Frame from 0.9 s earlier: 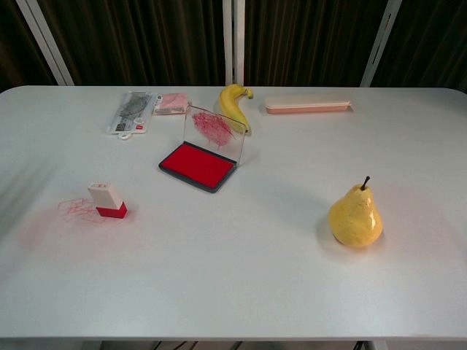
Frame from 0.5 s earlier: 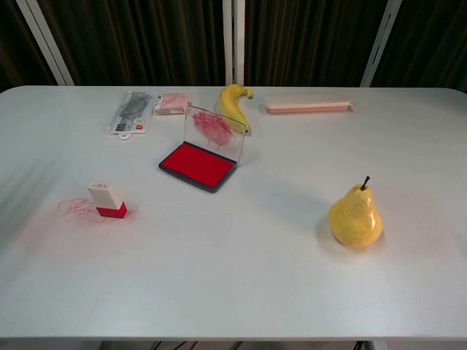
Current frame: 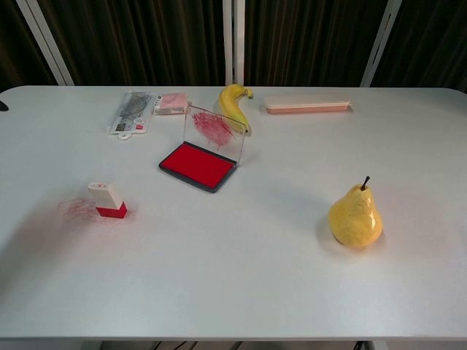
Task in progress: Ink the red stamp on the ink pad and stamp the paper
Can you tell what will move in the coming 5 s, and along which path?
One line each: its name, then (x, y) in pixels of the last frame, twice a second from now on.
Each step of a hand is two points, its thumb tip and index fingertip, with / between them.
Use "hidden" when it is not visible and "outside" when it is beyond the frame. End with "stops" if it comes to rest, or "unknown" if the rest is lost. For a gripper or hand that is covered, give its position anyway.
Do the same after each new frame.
white stamp with red base: (108, 201) (108, 201) (108, 201) (108, 201) (108, 201) (109, 199) (110, 200) (122, 175) (163, 141) (209, 144) (207, 154)
five-fingered robot hand: (0, 149)/(8, 109) (57, 187)/(80, 151) (91, 201)/(114, 173) (104, 205)/(120, 182) (107, 204)/(117, 186) (110, 201)/(117, 188) (113, 202)/(117, 189) (126, 176)/(130, 161) (169, 140)/(171, 126) (215, 142)/(216, 129) (212, 152)/(215, 140)

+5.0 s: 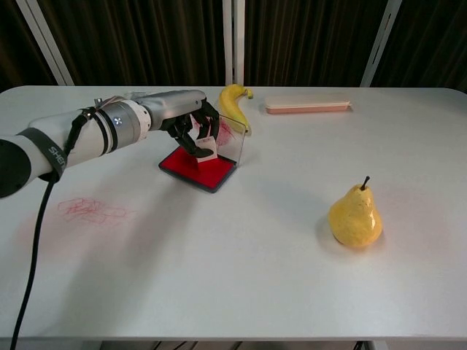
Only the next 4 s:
white stamp with red base: (207, 154) (166, 131) (101, 151) (73, 180) (74, 185) (76, 187) (78, 187) stops
five-fingered robot hand: (212, 152)/(215, 140) (170, 128)/(173, 115) (106, 148)/(108, 136) (77, 178)/(79, 165) (79, 183)/(80, 171) (80, 184)/(84, 172) (80, 182)/(89, 170) (80, 183)/(96, 163) (79, 187)/(101, 159)

